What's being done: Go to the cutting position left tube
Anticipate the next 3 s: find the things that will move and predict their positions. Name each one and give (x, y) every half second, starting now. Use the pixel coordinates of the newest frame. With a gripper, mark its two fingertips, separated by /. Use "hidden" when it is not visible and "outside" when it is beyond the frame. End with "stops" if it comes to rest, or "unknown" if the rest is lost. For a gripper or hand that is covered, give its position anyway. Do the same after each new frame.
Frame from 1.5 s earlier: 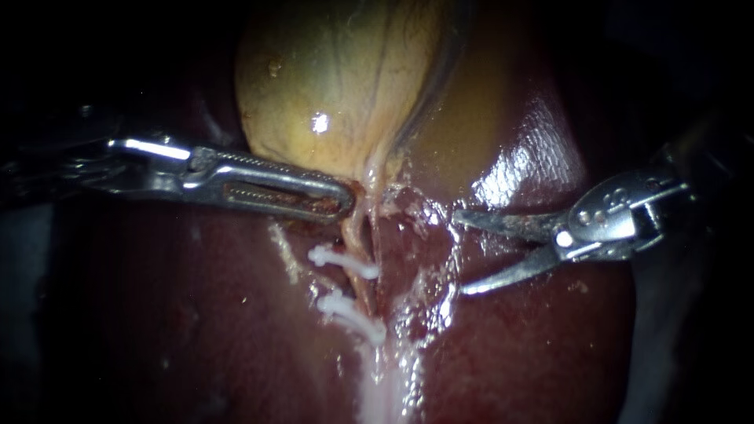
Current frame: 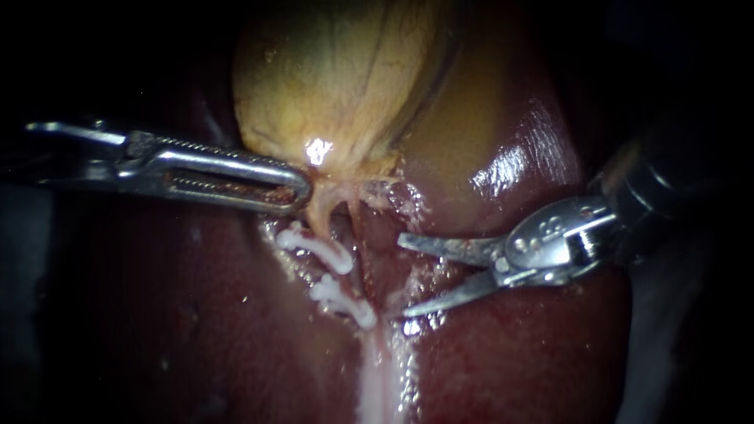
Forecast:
right gripper: (399, 239)/(402, 313) (360, 244)/(359, 312) (321, 249)/(316, 312) (285, 257)/(276, 315) (266, 260)/(255, 321) (259, 247)/(245, 308) (254, 245)/(240, 306)

